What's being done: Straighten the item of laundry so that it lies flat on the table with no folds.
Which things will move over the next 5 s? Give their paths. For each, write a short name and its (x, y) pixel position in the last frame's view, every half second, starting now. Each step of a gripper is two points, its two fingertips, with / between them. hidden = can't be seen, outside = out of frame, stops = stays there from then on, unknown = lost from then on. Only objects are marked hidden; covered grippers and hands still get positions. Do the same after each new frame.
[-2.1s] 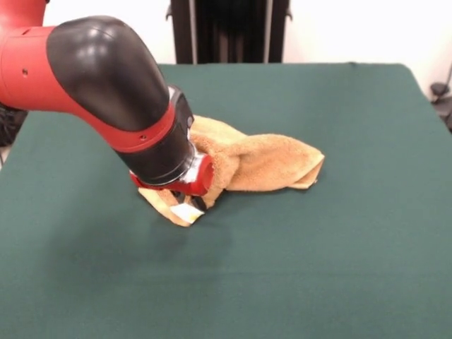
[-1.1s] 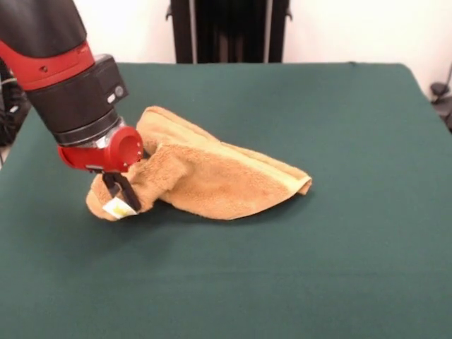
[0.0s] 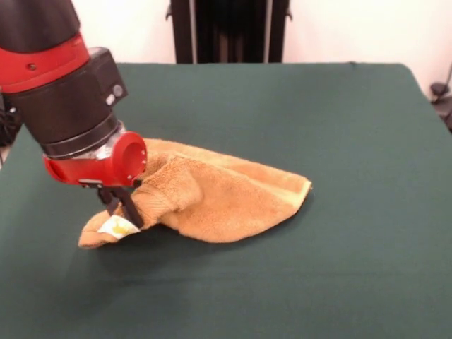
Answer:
orange towel: (194, 193) (171, 222) (169, 225) (167, 227) (163, 230) (163, 230) (163, 231) stops
gripper: (135, 223)/(131, 223) (85, 257)/(80, 256) (86, 268)/(82, 267) (82, 270)/(78, 269) (92, 277)/(66, 270) (93, 278)/(67, 271) (94, 273)/(68, 266) (63, 209)/(46, 206) outside outside (123, 264)/(92, 264)

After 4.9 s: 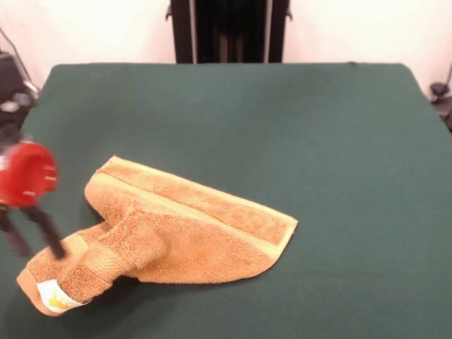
orange towel: (162, 232) (155, 239) (153, 243) (153, 243) (153, 243) (152, 244) (151, 246) stops
gripper: (53, 254)/(26, 252) (128, 272)/(97, 271) (49, 264)/(23, 261) (13, 257)/outside (34, 272)/(8, 269) (29, 278)/(5, 274) (32, 268)/(15, 263) (34, 275)/(17, 270) (38, 281)/(21, 277) (40, 284)/(23, 279) (49, 287)/(31, 283)

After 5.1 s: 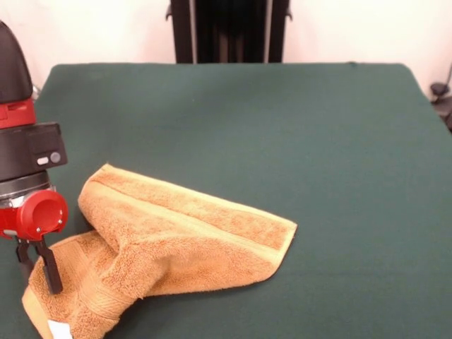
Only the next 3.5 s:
orange towel: (150, 249) (151, 249) (151, 249) (151, 249) (153, 249) (154, 248) (154, 245) (144, 241)
gripper: (55, 290)/(37, 286) (58, 292)/(41, 288) (59, 293)/(42, 289) (63, 290)/(47, 286) (67, 288)/(66, 288) (67, 288)/(67, 288) (69, 276)/(69, 276) (47, 263)/(47, 263)

